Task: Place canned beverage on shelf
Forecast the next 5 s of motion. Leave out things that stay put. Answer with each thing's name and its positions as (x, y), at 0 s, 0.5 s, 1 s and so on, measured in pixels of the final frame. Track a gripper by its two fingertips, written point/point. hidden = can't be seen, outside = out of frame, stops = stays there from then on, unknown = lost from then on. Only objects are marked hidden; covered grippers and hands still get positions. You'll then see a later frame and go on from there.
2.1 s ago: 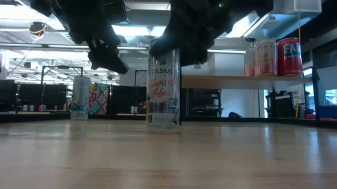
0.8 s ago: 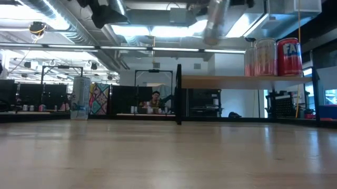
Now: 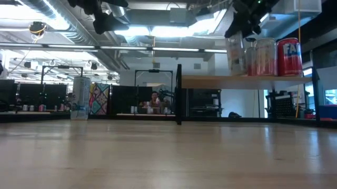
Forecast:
robot's left gripper: (129, 29)/(128, 7) (129, 29)/(128, 7) (129, 29)/(127, 7) (129, 30)/(128, 9) (129, 28)/(127, 5) (121, 27)/outside (121, 28)/outside (124, 24)/outside (115, 19)/outside (115, 23)/outside (115, 24)/outside
robot's right gripper: (227, 36)/(232, 41) (225, 42)/(230, 46) (223, 44)/(228, 47) (222, 44)/(231, 49) (221, 26)/(230, 32) outside/(217, 4) outside outside outside outside outside

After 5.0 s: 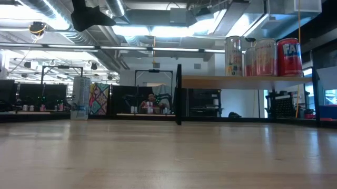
Celsius Tropical Vibe can: hidden hidden hidden hidden hidden hidden (240, 2) (210, 2) (211, 10) (232, 17) (249, 51)
robot's left gripper: (115, 24)/outside (115, 24)/outside (115, 24)/outside (115, 24)/outside (115, 24)/outside (116, 19)/outside (117, 6)/outside (114, 13)/outside (115, 15)/outside (116, 15)/outside (118, 16)/outside
robot's right gripper: outside outside outside outside outside outside outside outside outside (247, 2)/(247, 10) (261, 26)/(256, 34)

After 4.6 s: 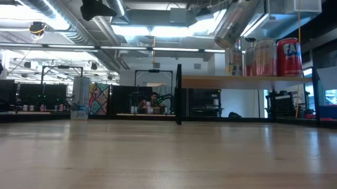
Celsius Tropical Vibe can: (237, 19) (251, 59) (260, 86) (260, 91) (260, 91) (260, 91) (260, 91) (259, 91) (259, 91) (243, 38) (237, 16)
robot's right gripper: (248, 1)/(248, 10) (261, 36)/(256, 43) (262, 66)/(256, 70) (259, 71)/(252, 75) (248, 53)/(242, 60) (261, 27)/(259, 38) (265, 41)/(263, 54) (253, 53)/(254, 63) (251, 62)/(253, 69) (240, 5)/(241, 17) outside

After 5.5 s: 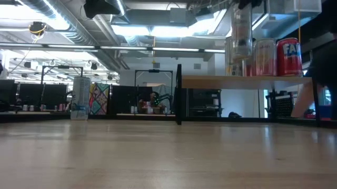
Celsius Tropical Vibe can: (242, 33) (242, 38) (246, 45) (243, 51) stops
robot's left gripper: (120, 13)/outside (121, 12)/outside (121, 12)/outside (121, 14)/outside (121, 14)/outside (121, 14)/outside (122, 12)/outside (122, 12)/outside (106, 16)/outside (88, 46)/(104, 43) (77, 67)/(95, 69)
robot's right gripper: (240, 10)/(240, 16) (240, 16)/(240, 22) (244, 24)/(243, 30) (241, 32)/(241, 37) (241, 33)/(241, 39) (240, 34)/(241, 39) (239, 31)/(241, 37) (236, 9)/(239, 19) outside outside outside/(199, 8)

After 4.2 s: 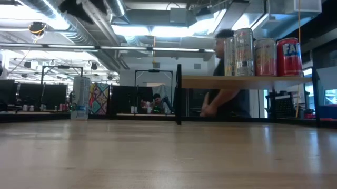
Celsius Arctic Vibe can: (81, 98) (81, 98) (81, 98) (81, 98) (90, 85) (99, 72) (106, 66) (110, 73) (114, 80) (115, 86) (115, 86)
robot's left gripper: (95, 24)/(108, 16) (83, 59)/(100, 58) (76, 69)/(93, 70) (75, 79)/(91, 82) (77, 81)/(86, 83) (87, 66)/(94, 65) (100, 41)/(107, 34) (104, 45)/(114, 37) (105, 54)/(116, 45) (108, 55)/(121, 45) (95, 35)/(103, 26)
robot's right gripper: outside outside/(199, 3) outside/(199, 8) outside/(200, 9) outside/(203, 12) outside/(205, 10) (205, 10)/(203, 30) (216, 34)/(212, 52) (216, 40)/(213, 57) (212, 36)/(210, 54) (205, 30)/(204, 50)

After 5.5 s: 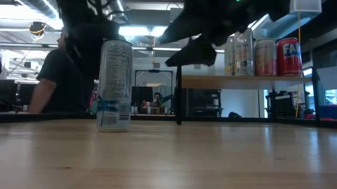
Celsius Arctic Vibe can: (115, 86) (121, 85) (122, 85) (120, 84) (121, 84) (120, 83) (119, 83) (119, 83) (138, 57) (162, 25) (176, 5)
robot's left gripper: (92, 80)/(99, 80) (100, 85)/(105, 83) (106, 78)/(108, 70) (97, 66)/(89, 45) (98, 85)/(101, 80) (99, 83)/(97, 70) (107, 24)/outside (125, 50)/(123, 30) (126, 63)/(125, 50) (156, 2)/outside outside
robot's right gripper: (158, 44)/(166, 65) (129, 60)/(147, 74) (133, 68)/(149, 80) (141, 68)/(155, 78) (139, 66)/(152, 78) (143, 73)/(156, 82) (167, 39)/(175, 54) (176, 42)/(182, 59) (179, 38)/(185, 56) outside outside

